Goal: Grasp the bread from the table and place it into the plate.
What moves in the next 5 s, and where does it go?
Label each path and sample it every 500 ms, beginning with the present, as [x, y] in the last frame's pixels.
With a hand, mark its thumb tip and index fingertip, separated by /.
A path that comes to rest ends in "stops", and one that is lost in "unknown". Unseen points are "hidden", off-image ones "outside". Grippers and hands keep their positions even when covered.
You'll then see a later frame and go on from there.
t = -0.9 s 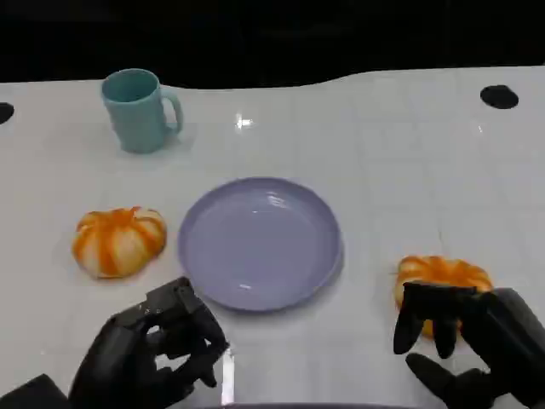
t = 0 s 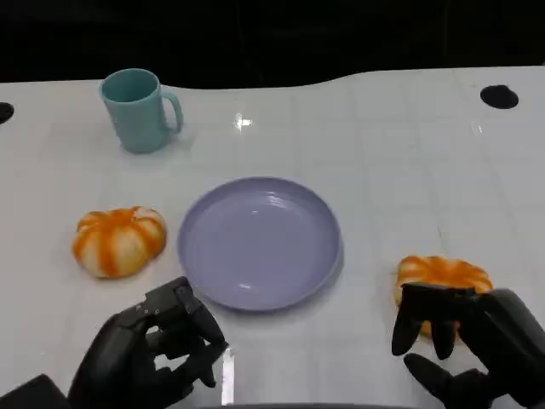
orange striped bread roll: [443, 296] [443, 296] [443, 296] [443, 296] [443, 296] [441, 293] [434, 281] [434, 259] [378, 222] [325, 206] [284, 225]
left robot hand: [227, 344]/[221, 349] [226, 345]/[220, 349] [225, 345]/[219, 349] [225, 346]/[219, 349] [228, 345]/[221, 349] [229, 345]/[222, 349] [230, 345]/[223, 349] [232, 346]/[225, 350] [233, 348]/[226, 351] [236, 350]/[229, 354] [240, 353]/[234, 357]
right robot hand: [405, 357]/[397, 354] [421, 355]/[401, 312] [436, 353]/[406, 270] [448, 350]/[409, 238] [445, 344]/[408, 247] [438, 335]/[404, 257] [428, 316]/[401, 267] [427, 296]/[407, 253] [372, 262]/[354, 218] [319, 247]/[301, 203] [284, 262]/[256, 214]

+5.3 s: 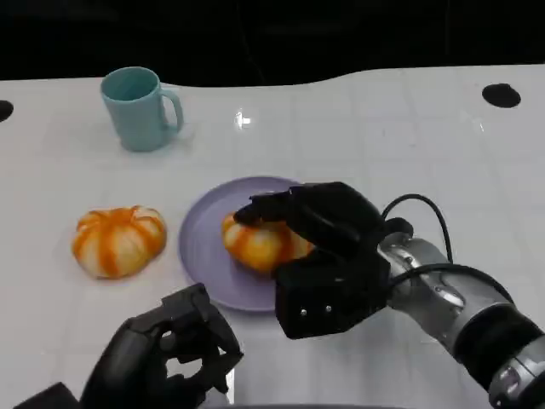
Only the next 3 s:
orange striped bread roll: [267, 239] [258, 260] stops
right robot hand: [274, 272]/[234, 217] [266, 263]/[230, 190] [301, 284]/[261, 201] [344, 297]/[316, 257] [387, 325]/[372, 321] [403, 351]/[392, 354] [409, 356]/[396, 354]

